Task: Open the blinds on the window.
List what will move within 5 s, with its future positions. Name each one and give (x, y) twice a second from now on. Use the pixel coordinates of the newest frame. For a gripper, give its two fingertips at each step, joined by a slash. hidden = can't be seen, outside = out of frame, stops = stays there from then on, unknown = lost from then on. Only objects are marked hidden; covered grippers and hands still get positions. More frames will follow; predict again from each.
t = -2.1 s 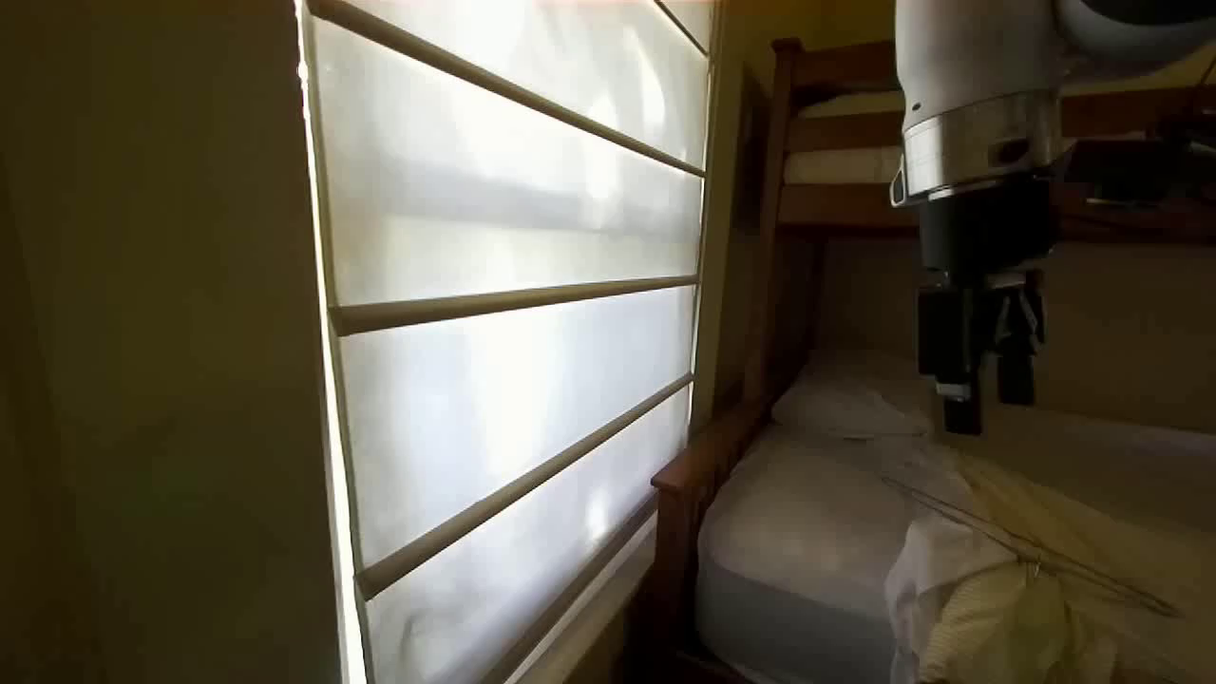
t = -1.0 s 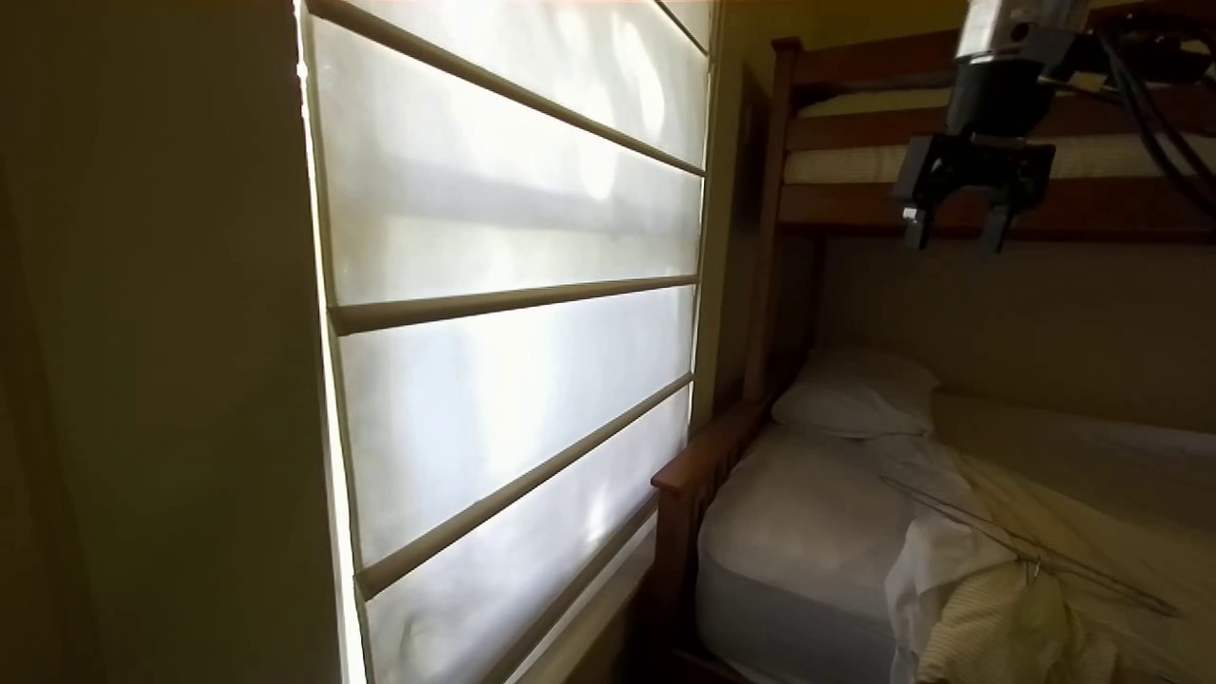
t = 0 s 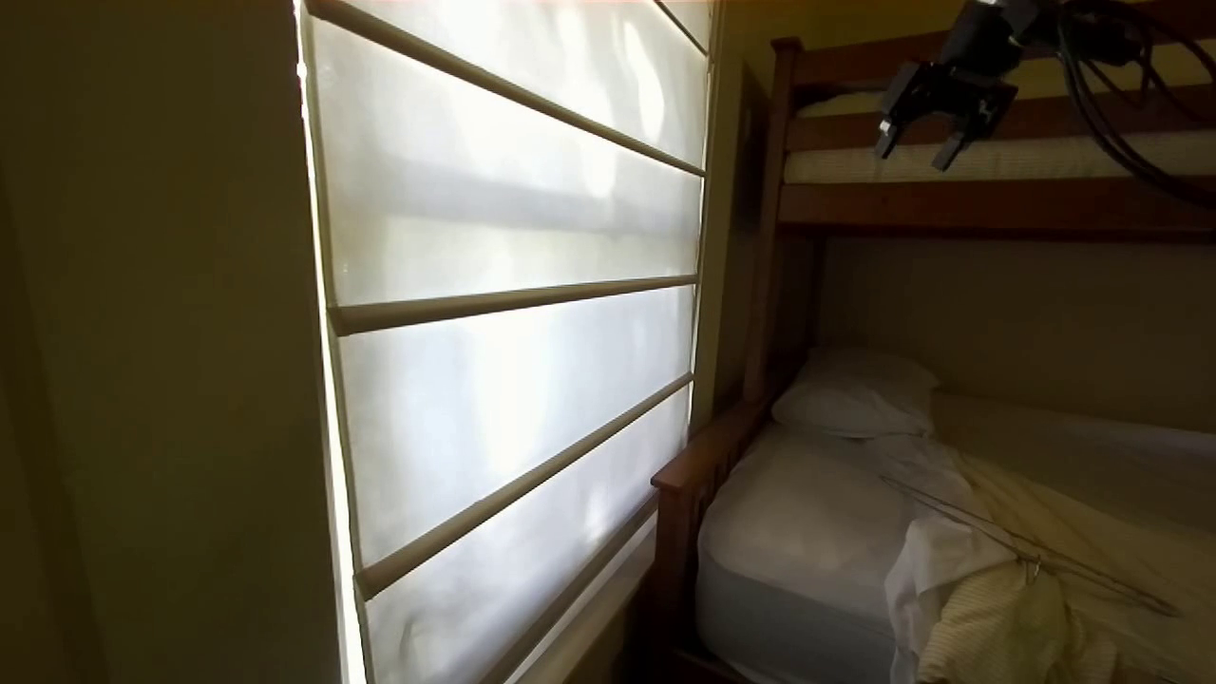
white fabric Roman blind: (502, 304) (502, 304) (502, 304) (502, 304) (502, 304) (509, 304) (529, 304) (550, 306) stops
pull cord with white tassel: (720, 32) (720, 32) (720, 32) (720, 32) (720, 32) (725, 32) (739, 31) (753, 30) stops
gripper: (938, 170)/(883, 159) (885, 84)/(841, 76) (874, 82)/(830, 74) (856, 29)/(814, 20) (833, 14)/(792, 8) (832, 13)/(791, 7) (832, 13)/(791, 9) (827, 18)/(786, 14) (825, 31)/(785, 28) (801, 34)/(764, 35) (785, 24)/(750, 26)

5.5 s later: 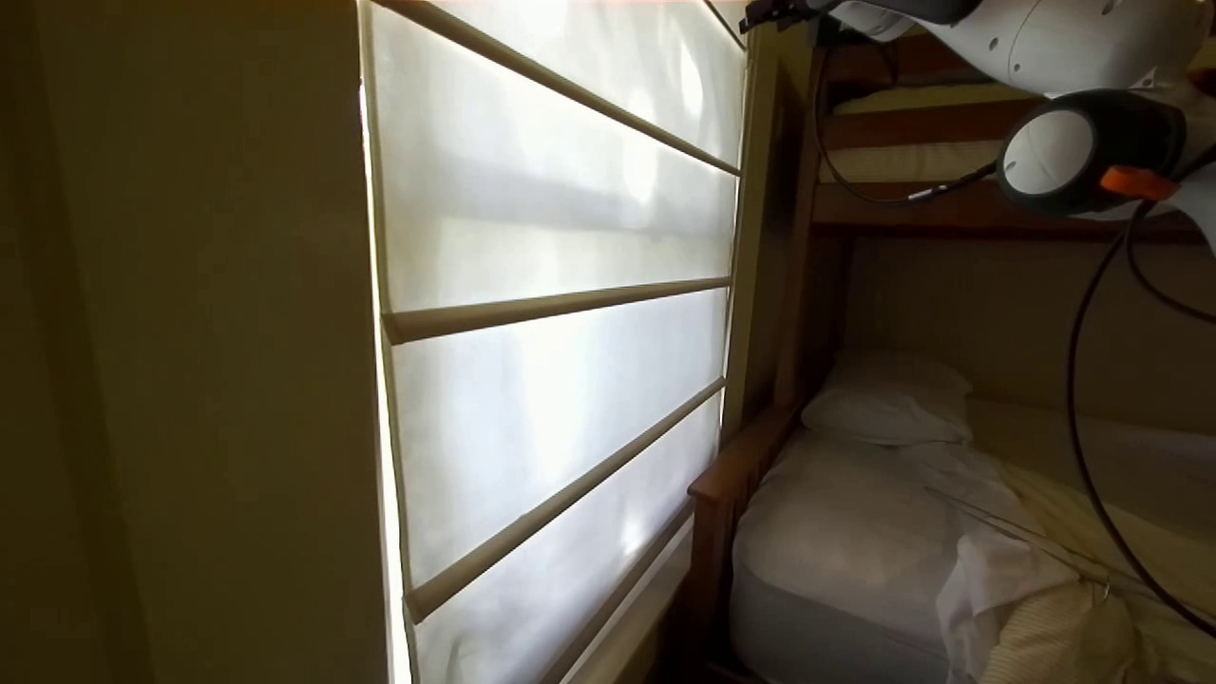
gripper: (780, 27)/(745, 28) (770, 36)/(736, 38) (757, 39)/(739, 40) (757, 22)/(757, 22) (766, 25)/(765, 25) (774, 18)/(754, 16) (773, 34)/(737, 29) (773, 38)/(737, 33) (762, 37)/(744, 34) (751, 29)/(751, 29) (752, 27)/(751, 27)

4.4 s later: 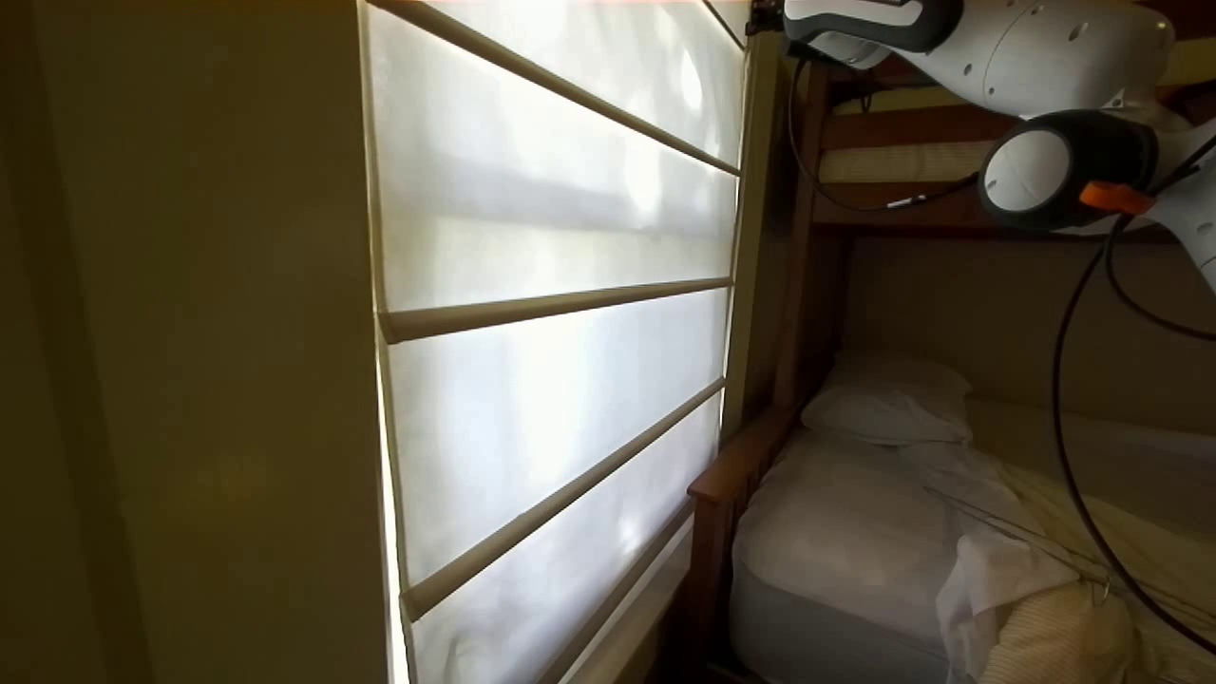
white fabric Roman blind: (551, 306) (551, 306) (551, 306) (551, 306) (553, 306) (555, 305) (557, 303) (557, 295) (561, 279) (562, 264) (562, 262)
pull cord with white tassel: (754, 30) (754, 30) (758, 23) (767, 41) (764, 59) (764, 69) (764, 81) (770, 109) (776, 141) (781, 160) (783, 169)
gripper: (752, 29)/(750, 29) (751, 30)/(750, 30) (760, 8)/(759, 8) (770, 48)/(770, 48) (766, 83)/(766, 83) (765, 120)/(764, 119) (767, 124)/(766, 124) (776, 184)/(775, 184) (786, 255)/(786, 255) (795, 291)/(794, 291) (796, 302)/(796, 302)

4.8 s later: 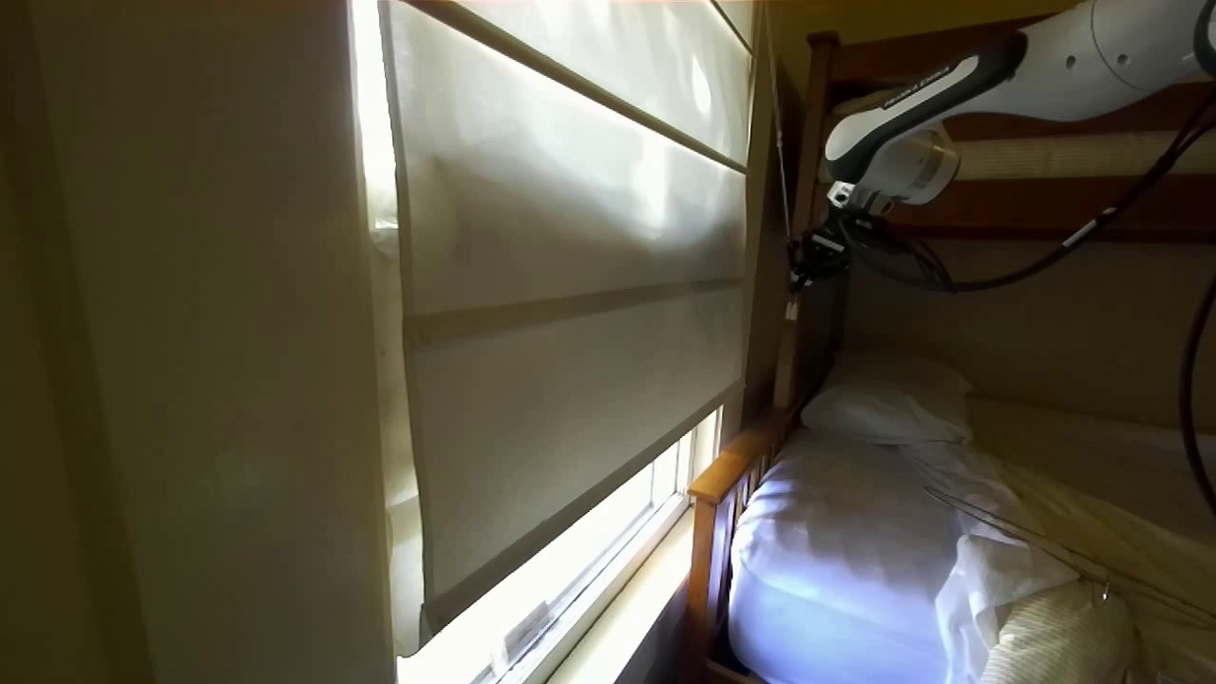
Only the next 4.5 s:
white fabric Roman blind: (562, 264) (562, 257) (562, 228) (561, 222) (561, 216) (561, 195) stops
pull cord with white tassel: (781, 160) (785, 184) (790, 215) (791, 224) (792, 233) (798, 251) (793, 256) (775, 248) (757, 250) (749, 256)
gripper: (795, 291)/(794, 291) (801, 341)/(800, 340) (817, 404)/(816, 403) (823, 420)/(822, 420) (819, 435)/(819, 435) (830, 476)/(829, 476) (835, 489)/(835, 489) (850, 502)/(829, 492) (911, 476)/(864, 458) unknown

